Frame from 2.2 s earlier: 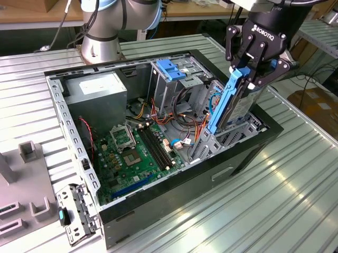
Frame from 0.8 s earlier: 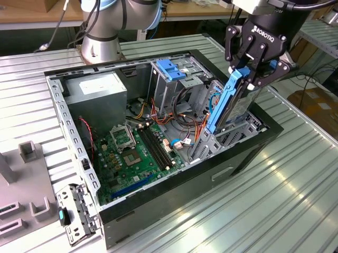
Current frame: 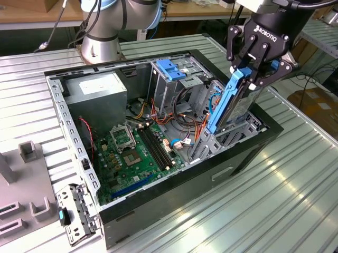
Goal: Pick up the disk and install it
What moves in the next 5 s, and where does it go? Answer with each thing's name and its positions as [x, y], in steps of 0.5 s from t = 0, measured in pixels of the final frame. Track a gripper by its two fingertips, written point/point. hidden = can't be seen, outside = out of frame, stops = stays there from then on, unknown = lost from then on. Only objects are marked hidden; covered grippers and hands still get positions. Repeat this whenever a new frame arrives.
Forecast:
hard disk in blue caddy: [239, 98] [240, 99] [240, 100] [239, 101] [238, 104] [236, 106] [234, 108] [233, 111] [229, 118] [224, 126] [219, 135]
gripper: [234, 86]/[244, 94] [234, 87]/[244, 95] [235, 88]/[245, 96] [234, 89]/[244, 98] [233, 92]/[243, 101] [232, 96]/[241, 105] [231, 99]/[240, 108] stops

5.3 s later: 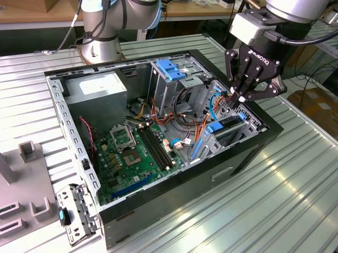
gripper: [233, 104]/[237, 107] [235, 105]/[235, 106] [235, 106]/[235, 106] [235, 105]/[235, 106] [236, 105]/[236, 105] [237, 105]/[238, 105] [239, 104]/[240, 104] [242, 103]/[242, 103] [245, 102]/[245, 102] [248, 101]/[248, 101] [250, 100]/[250, 100]

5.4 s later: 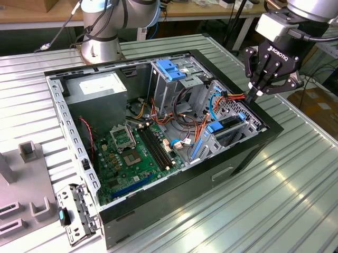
gripper: [251, 99]/[252, 99] [252, 99]/[252, 99] [254, 98]/[254, 98] [255, 96]/[255, 96] [254, 95]/[254, 95] [254, 93]/[254, 93] [254, 91]/[254, 92] stops

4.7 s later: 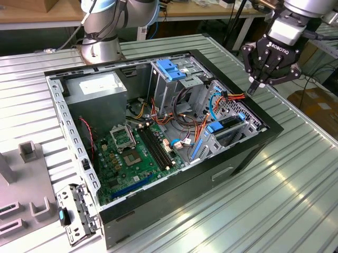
gripper: [253, 91]/[253, 91] [252, 89]/[253, 90] [252, 89]/[252, 89] [251, 90]/[252, 90] [251, 90]/[251, 90] [251, 91]/[251, 91] [250, 91]/[250, 91] [247, 91]/[250, 91] [245, 91]/[251, 92] stops

